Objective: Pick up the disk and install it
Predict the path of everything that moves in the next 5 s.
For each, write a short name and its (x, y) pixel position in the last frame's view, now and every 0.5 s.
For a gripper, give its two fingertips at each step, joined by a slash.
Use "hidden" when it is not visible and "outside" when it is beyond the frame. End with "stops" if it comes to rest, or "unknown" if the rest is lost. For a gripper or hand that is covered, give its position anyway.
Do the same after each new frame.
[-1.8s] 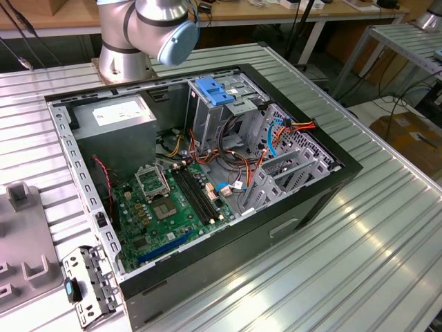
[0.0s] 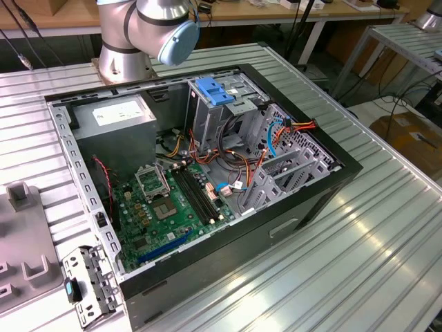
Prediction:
hard disk in blue caddy: hidden hidden hidden hidden hidden hidden hidden hidden hidden (0, 88) (0, 75)

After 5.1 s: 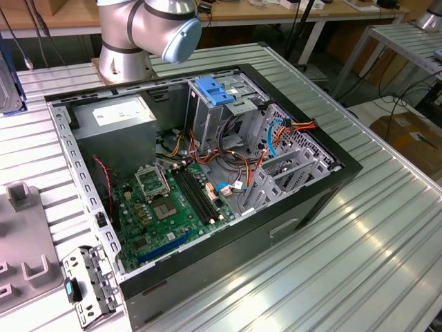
hard disk in blue caddy: (0, 73) (1, 66) (1, 60) (2, 59) (3, 58) (5, 58) (7, 59) (14, 61) (24, 62) (37, 62) (49, 60)
gripper: outside outside outside outside outside outside outside outside outside outside (5, 35)/(9, 49)

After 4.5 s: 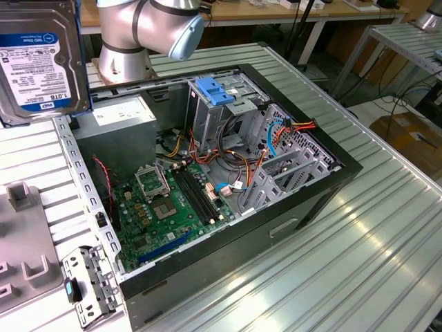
hard disk in blue caddy: (37, 62) (49, 60) (61, 59) (82, 57) (106, 55) (115, 55) (127, 54) (137, 54) (143, 54) stops
gripper: outside (5, 35)/(9, 49) (23, 34)/(27, 47) (48, 32)/(53, 45) (73, 31)/(79, 43) (86, 31)/(92, 43) (99, 32)/(106, 43) (112, 32)/(119, 44) (119, 33)/(126, 44) stops

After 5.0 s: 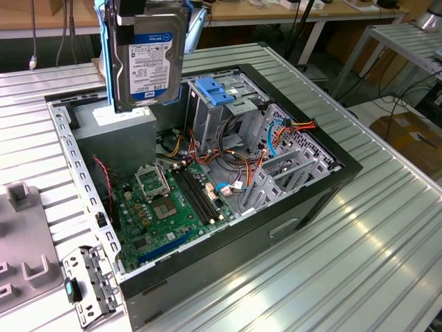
hard disk in blue caddy: (146, 55) (148, 56) (151, 57) (154, 58) (157, 59) (161, 61) (166, 61) (175, 61) (184, 60) (188, 59) (190, 59)
gripper: (119, 33)/(127, 44) (121, 34)/(128, 46) (122, 37)/(130, 48) (124, 39)/(132, 50) (126, 41)/(134, 52) (130, 42)/(138, 53) (138, 42)/(146, 53) (148, 41)/(157, 52) (159, 40)/(168, 51) (164, 40)/(173, 51) (165, 40)/(174, 51)

